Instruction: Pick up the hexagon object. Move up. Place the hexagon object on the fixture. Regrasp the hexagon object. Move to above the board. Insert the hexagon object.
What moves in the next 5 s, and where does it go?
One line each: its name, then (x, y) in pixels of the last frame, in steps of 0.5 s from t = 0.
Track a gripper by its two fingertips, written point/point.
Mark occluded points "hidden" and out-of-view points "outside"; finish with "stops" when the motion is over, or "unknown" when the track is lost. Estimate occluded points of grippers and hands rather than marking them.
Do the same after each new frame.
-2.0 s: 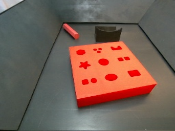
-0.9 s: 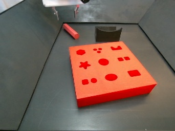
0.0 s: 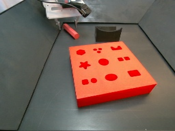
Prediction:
red hexagonal peg: (71, 31) (71, 31) (71, 31) (71, 31) (71, 30) (71, 29) (70, 22) (70, 16) (69, 10) (69, 2) (69, 1)
gripper: (75, 27)/(62, 29) (75, 28)/(62, 30) (76, 30)/(63, 31) (72, 30)/(66, 31) (73, 29)/(67, 30) (73, 28)/(67, 28) (72, 21)/(65, 22) (72, 17)/(65, 18) (71, 10)/(64, 11) (70, 2)/(63, 2) outside/(67, 0)

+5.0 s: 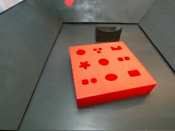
red hexagonal peg: (69, 1) (76, 3) (84, 6) (92, 5) (98, 3) (104, 0) (108, 2) (110, 8) (109, 19) (109, 22) (110, 26)
gripper: outside/(67, 0) (83, 3)/(75, 3) (91, 6)/(83, 6) (98, 3)/(90, 4) (103, 1)/(95, 2) (108, 1)/(100, 1) (113, 2)/(105, 2) (111, 17)/(104, 17) (111, 28)/(104, 28) (114, 32)/(101, 32) (117, 25)/(101, 24)

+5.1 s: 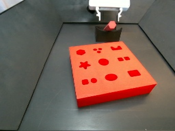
red hexagonal peg: (110, 27) (110, 27) (110, 27) (110, 27) (110, 27) (110, 27) (110, 27) (110, 27) (110, 27) (110, 25) (111, 21)
gripper: (118, 22)/(102, 22) (121, 11)/(103, 11) outside outside outside outside outside outside outside (121, 13)/(103, 12) (119, 25)/(102, 25)

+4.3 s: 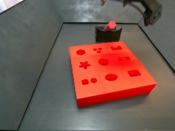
red hexagonal peg: (110, 27) (111, 23) (112, 19) (113, 15) hidden hidden hidden (85, 0) (82, 0) (79, 1) (74, 8)
gripper: (122, 6)/(103, 5) (120, 20)/(102, 20) (115, 28)/(107, 28) (118, 15)/(110, 16) outside outside outside outside outside outside outside

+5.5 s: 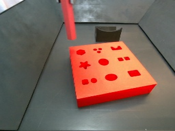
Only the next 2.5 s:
red hexagonal peg: (68, 15) (77, 21) (79, 28) (78, 31) (78, 35) (78, 42)
gripper: (74, 3)/(61, 3) (85, 13)/(74, 12) (84, 21)/(74, 20) (84, 24)/(74, 23) (83, 27)/(72, 25) (84, 36)/(74, 35)

